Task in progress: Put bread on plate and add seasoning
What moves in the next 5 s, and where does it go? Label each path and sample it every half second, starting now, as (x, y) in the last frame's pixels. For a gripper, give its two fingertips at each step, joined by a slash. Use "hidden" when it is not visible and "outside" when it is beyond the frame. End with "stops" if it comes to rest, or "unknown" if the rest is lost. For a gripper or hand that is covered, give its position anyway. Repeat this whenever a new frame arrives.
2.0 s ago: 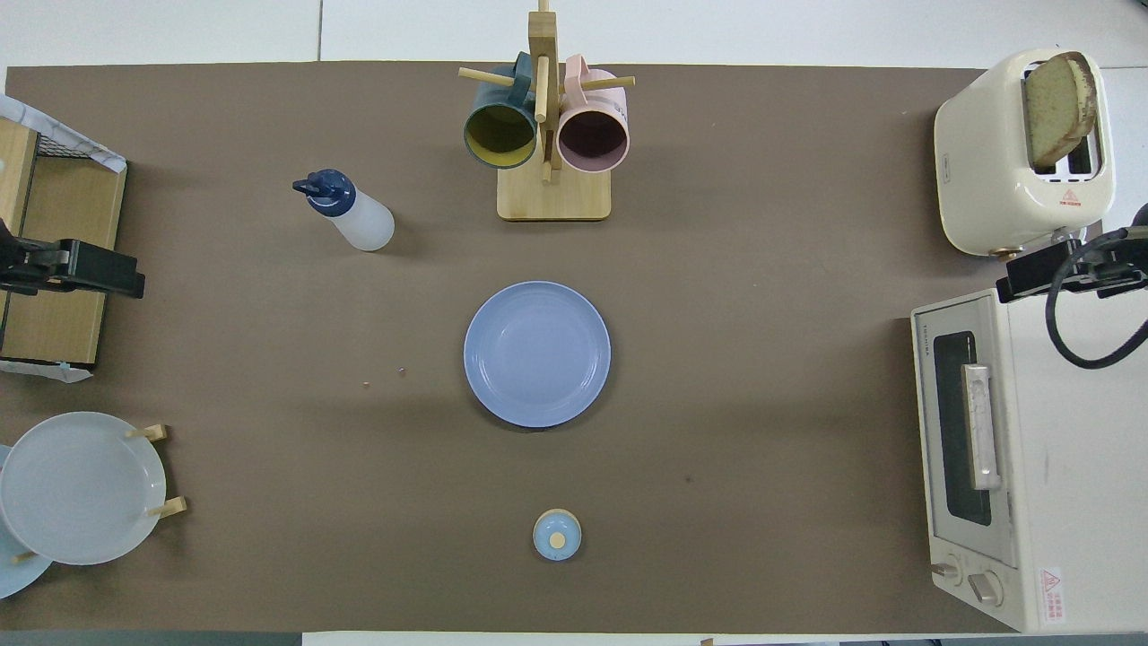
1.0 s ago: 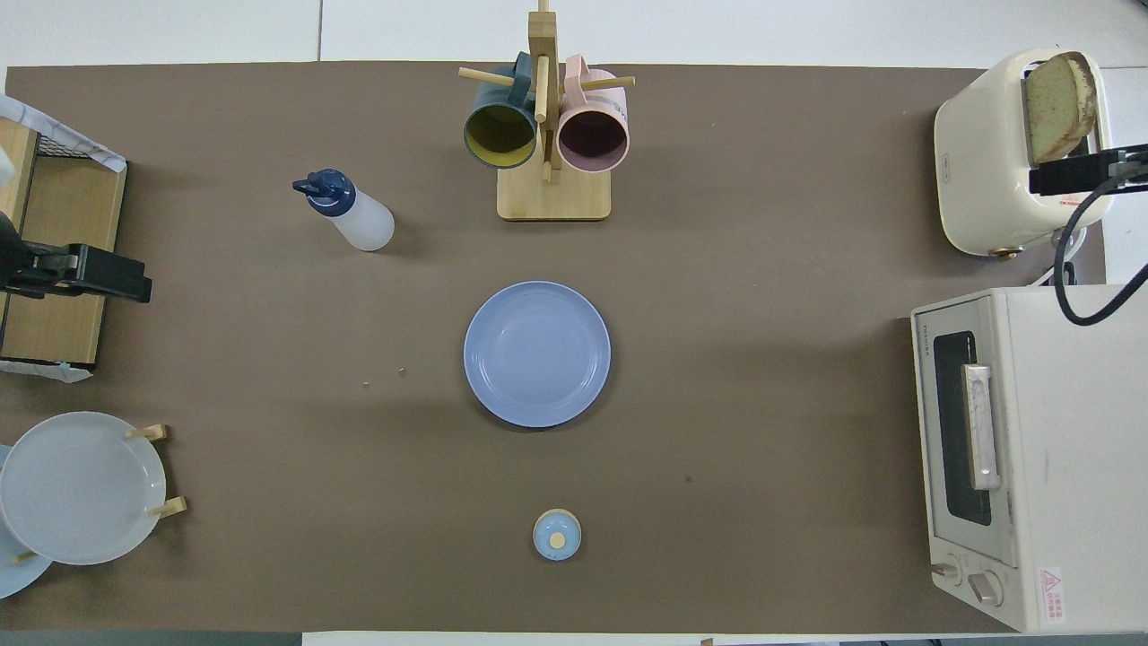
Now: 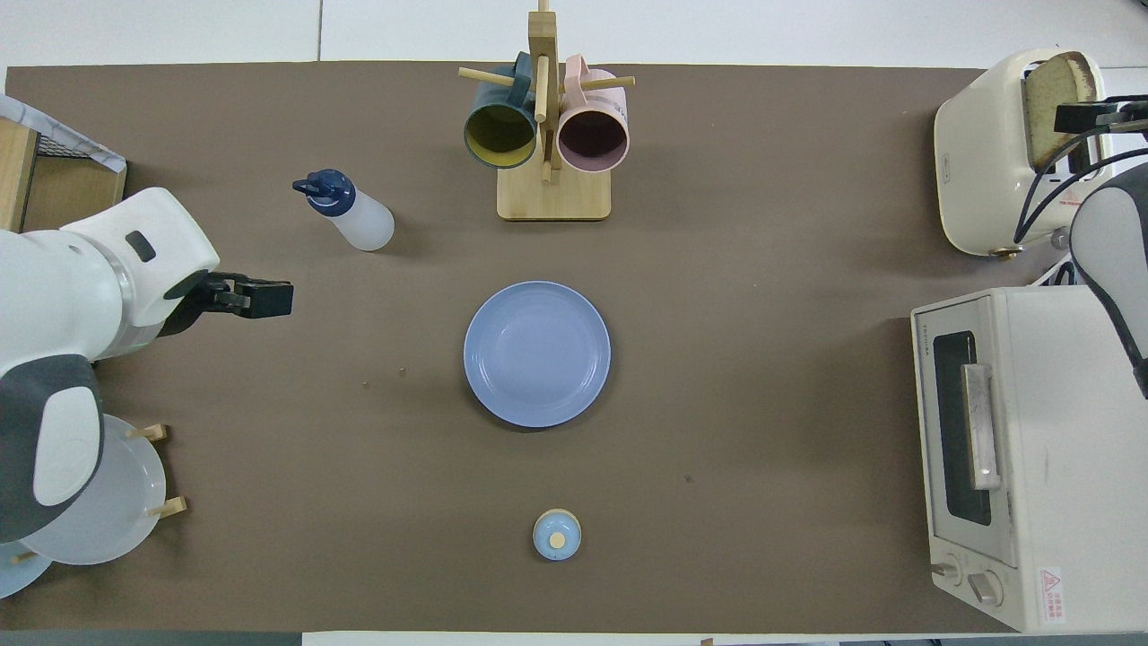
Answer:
slice of bread: (1057, 115) (1057, 115) (1057, 115) (1057, 115) (1058, 113) (1062, 108) (1030, 117) (879, 173) (703, 246) (588, 302) (536, 335)
robot's left gripper: (281, 287)/(196, 273) (337, 293)/(263, 282) (366, 288)/(299, 283) (398, 280)/(337, 279) (400, 266)/(339, 266) (386, 244)/(323, 245) (384, 221)/(321, 224) (383, 203)/(320, 206) (378, 183)/(314, 187) (381, 187)/(317, 191) (384, 191)/(321, 195)
robot's right gripper: outside/(1067, 108) (1141, 89)/(1049, 100) (1133, 79)/(1071, 91) (1109, 73)/(1047, 87) (1095, 78)/(1058, 87) (1086, 72)/(1078, 74) (1093, 60)/(1085, 63) (893, 124)/(885, 126) (701, 217)/(695, 217) (583, 282)/(577, 282) (549, 307)/(544, 308)

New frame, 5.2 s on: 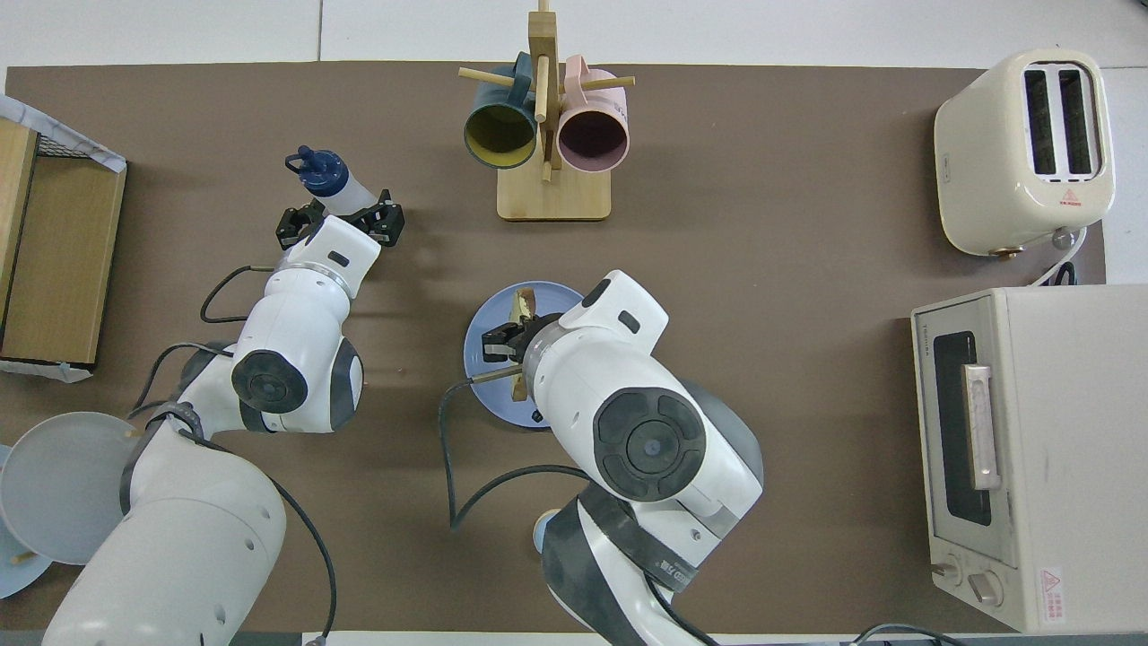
slice of bread: (524, 345) (526, 352) (530, 358) (541, 363) (554, 365) (565, 362) stops
seasoning bottle with blue cap: (344, 197) (343, 196) (338, 184) (326, 151) (315, 118) (299, 101) (290, 109) (266, 149) (263, 195) (274, 236) (287, 273)
robot's left gripper: (383, 191)/(323, 194) (373, 190)/(337, 192) (367, 185)/(336, 187) (355, 146)/(323, 149) (341, 118)/(306, 117) (326, 112)/(290, 108) (327, 129)/(289, 120) (294, 184)/(259, 160) (285, 233)/(259, 200) (281, 283)/(266, 246) (293, 316)/(284, 277)
robot's right gripper: (532, 323)/(526, 323) (534, 331)/(528, 332) (543, 346)/(537, 347) (570, 349)/(565, 349) (591, 351)/(579, 353) (629, 337)/(564, 343) (654, 302)/(583, 306) (656, 300)/(584, 302) (657, 291)/(581, 286) (665, 295)/(584, 281) (638, 321)/(549, 301)

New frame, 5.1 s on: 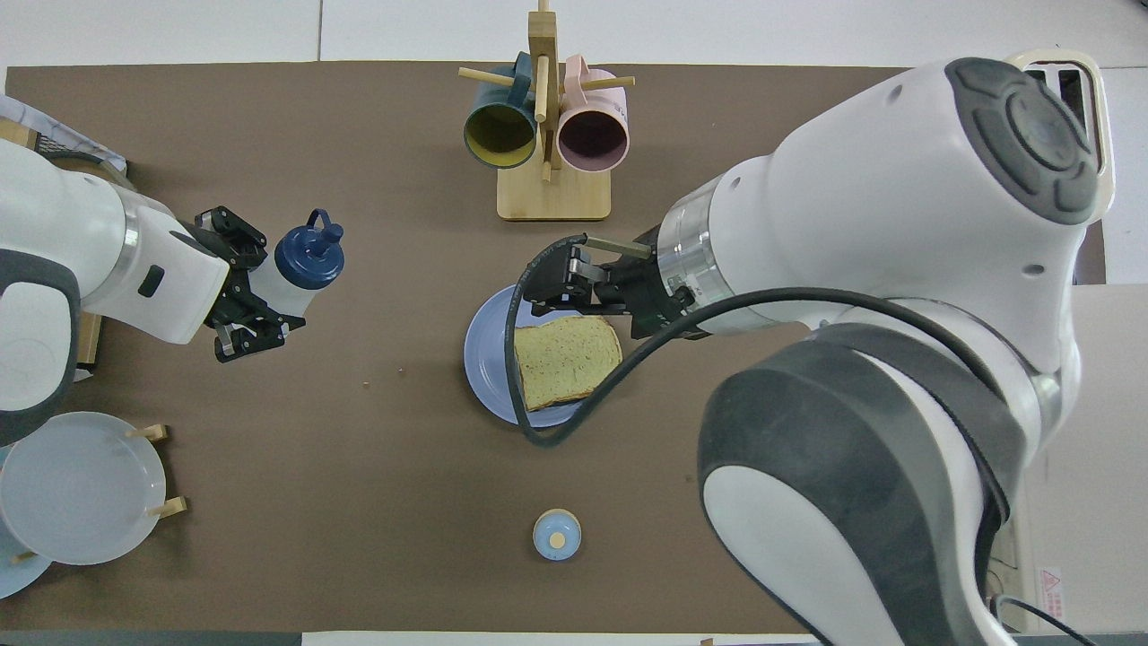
seasoning bottle with blue cap: (289, 278) (312, 305) (323, 326) (337, 343) (344, 350) (348, 358) (348, 359) (348, 359) (348, 359) (348, 359) (359, 355)
robot's left gripper: (294, 319)/(286, 280) (317, 344)/(312, 304) (325, 369)/(321, 330) (339, 384)/(337, 345) (342, 390)/(341, 350) (346, 400)/(345, 360) (349, 401)/(348, 361) stops
robot's right gripper: (632, 325)/(542, 304) (554, 362)/(459, 332) (505, 360)/(411, 337) (467, 326)/(385, 299) (441, 313)/(374, 292) (429, 307)/(380, 292) (417, 317)/(371, 304) (409, 315)/(386, 308) (405, 311)/(394, 308) (405, 306)/(400, 305) (435, 298)/(431, 296)

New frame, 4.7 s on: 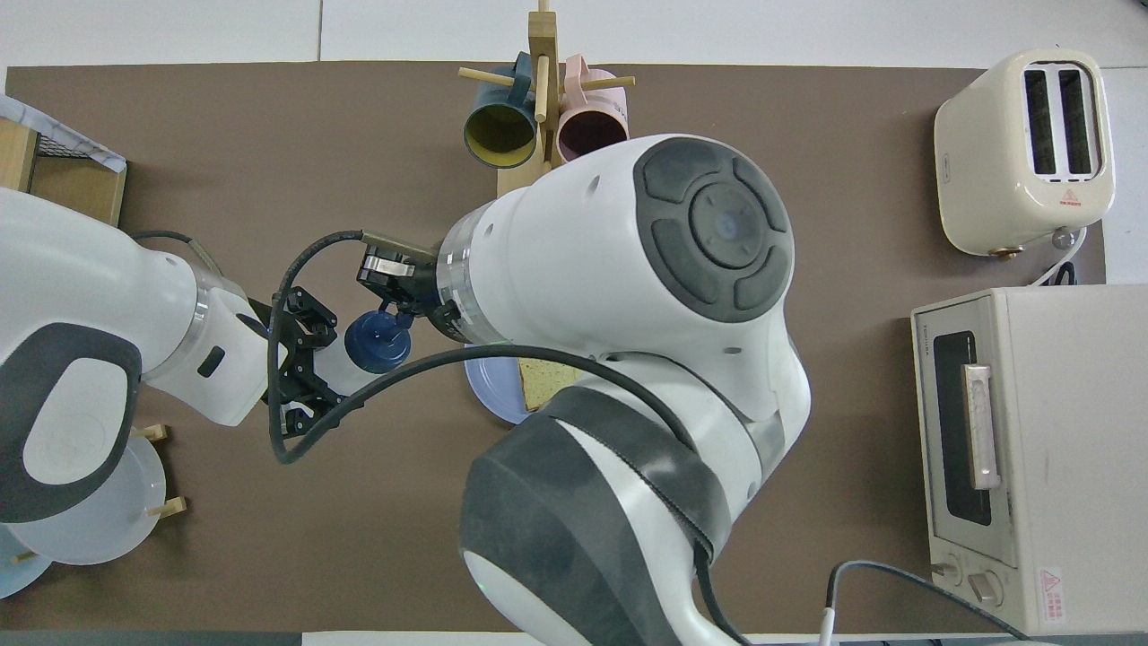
seasoning bottle with blue cap: (353, 355) (362, 355) (366, 359) (371, 349) (375, 345) (410, 343) (431, 343) (441, 345) (435, 356) (425, 371) (414, 375)
robot's left gripper: (354, 400)/(352, 360) (356, 400)/(354, 360) (358, 401)/(356, 361) (363, 390)/(359, 351) (363, 387)/(358, 347) (386, 380)/(378, 340) (406, 378)/(397, 338) (400, 371)/(393, 332) (401, 374)/(398, 335) (403, 388)/(404, 350) (388, 387)/(391, 348)
robot's right gripper: (416, 303)/(412, 302) (439, 289)/(435, 287) (474, 261)/(470, 259) (502, 279)/(483, 272) (649, 271)/(567, 254) (915, 259)/(825, 256) (1119, 298)/(1023, 299) (1128, 318)/(1034, 316) stops

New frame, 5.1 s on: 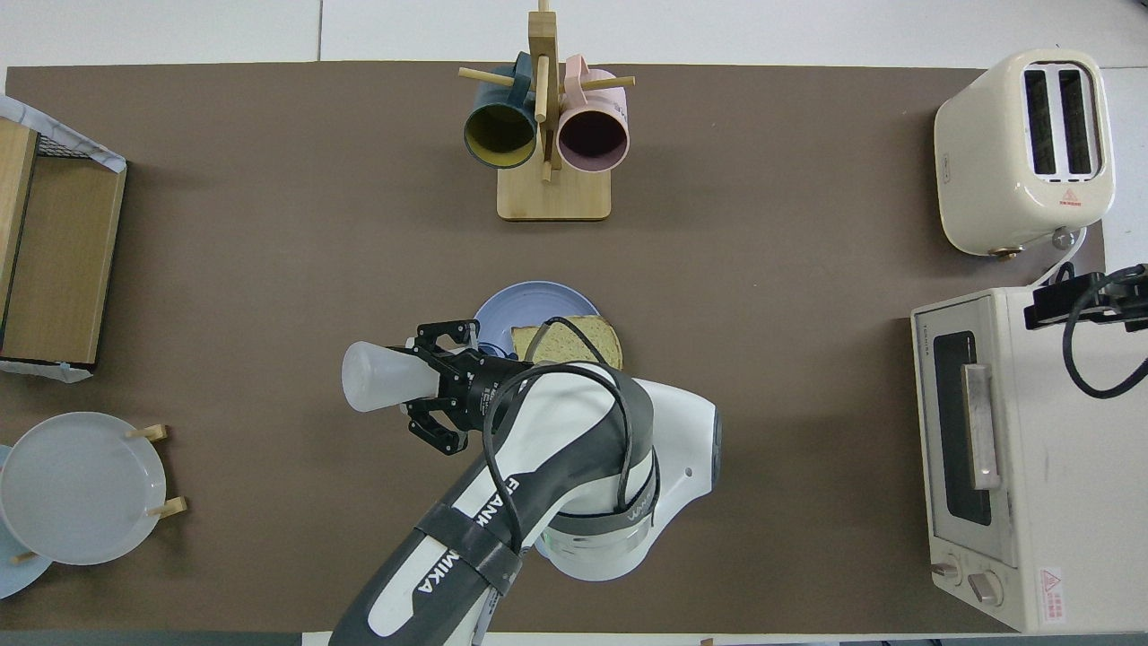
seasoning bottle with blue cap: (413, 375) (404, 384) (419, 396) (460, 409) (467, 372) (414, 304) (447, 326) (487, 375) (420, 304) (434, 312) (454, 346)
robot's left gripper: (386, 387)/(389, 349) (373, 397)/(376, 357) (387, 411)/(392, 371) (433, 429)/(440, 389) (452, 384)/(457, 347) (366, 301)/(367, 263) (427, 340)/(432, 303) (473, 398)/(481, 361) (366, 297)/(369, 260) (414, 328)/(421, 291) (430, 353)/(437, 315)

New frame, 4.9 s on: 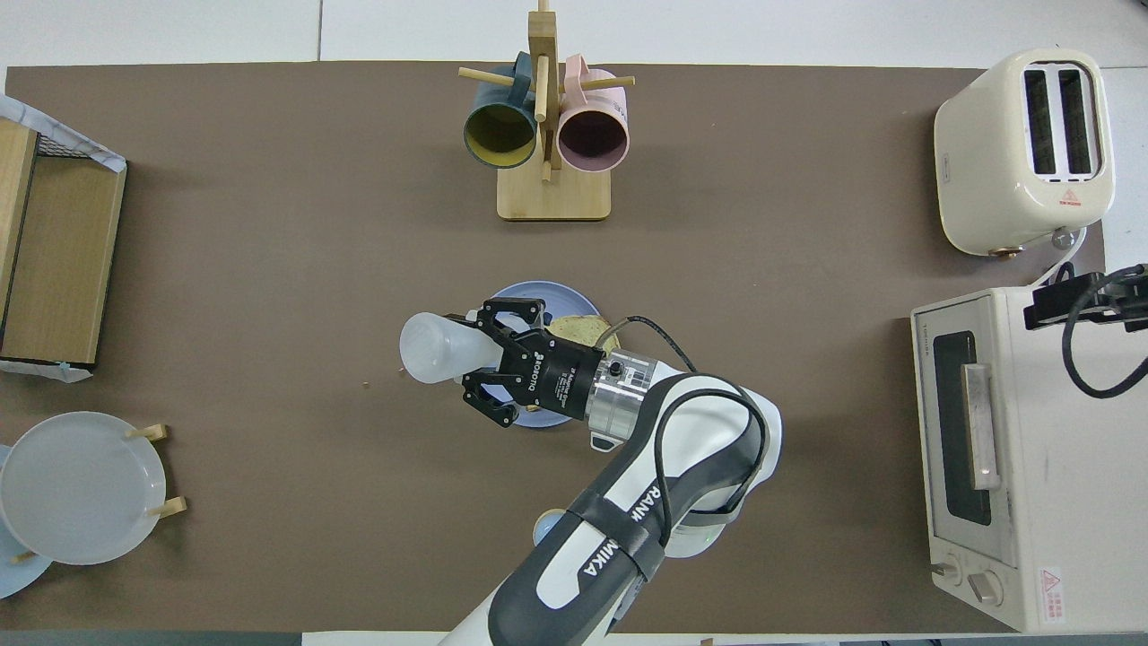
seasoning bottle with blue cap: (461, 346) (404, 334) (330, 291) (317, 229) (304, 202) (289, 189) (284, 193) (280, 201) (289, 217) (311, 214) (328, 208)
robot's left gripper: (436, 355)/(443, 318) (393, 357)/(394, 315) (298, 319)/(283, 274) (262, 274)/(237, 232) (290, 242)/(258, 209) (304, 218)/(267, 196) (320, 200)/(282, 190) (313, 210)/(277, 205) (327, 226)/(293, 223) (341, 216)/(307, 213) (361, 217)/(329, 214)

